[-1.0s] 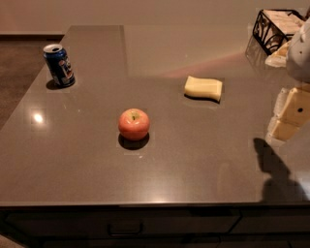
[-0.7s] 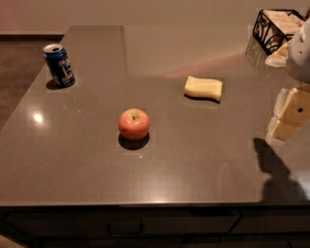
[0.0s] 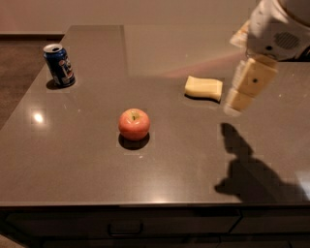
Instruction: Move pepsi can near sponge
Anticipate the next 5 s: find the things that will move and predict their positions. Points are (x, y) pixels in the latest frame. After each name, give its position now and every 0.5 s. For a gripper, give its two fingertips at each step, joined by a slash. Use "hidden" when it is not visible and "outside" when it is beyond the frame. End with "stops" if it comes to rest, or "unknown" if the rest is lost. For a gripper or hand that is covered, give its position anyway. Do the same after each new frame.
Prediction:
robot gripper: (232, 112)/(232, 42) (186, 97)/(194, 33) (148, 93)/(161, 35) (118, 93)/(134, 37) (110, 91)/(126, 38) (104, 89)/(121, 37) (90, 84)/(108, 36) (76, 80)/(96, 36) (64, 78)/(84, 37) (52, 78)/(72, 38) (41, 78)/(61, 39)

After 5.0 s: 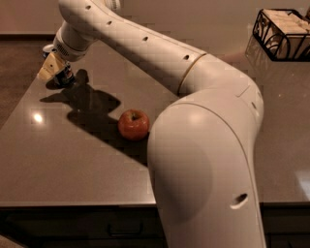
blue pepsi can: (59, 66) (60, 66) (61, 65) (66, 62) (78, 55) (98, 53) (117, 55) (133, 62) (147, 64) (157, 66) (162, 67)
robot gripper: (41, 78)/(61, 39) (43, 74)/(60, 42) (46, 70)/(58, 45) (51, 64)/(62, 45) (64, 56)/(74, 37) (84, 53)/(92, 35) (103, 55)/(111, 38) (120, 62)/(127, 45) (134, 64)/(140, 47) (144, 65)/(150, 48) (150, 66)/(155, 49)

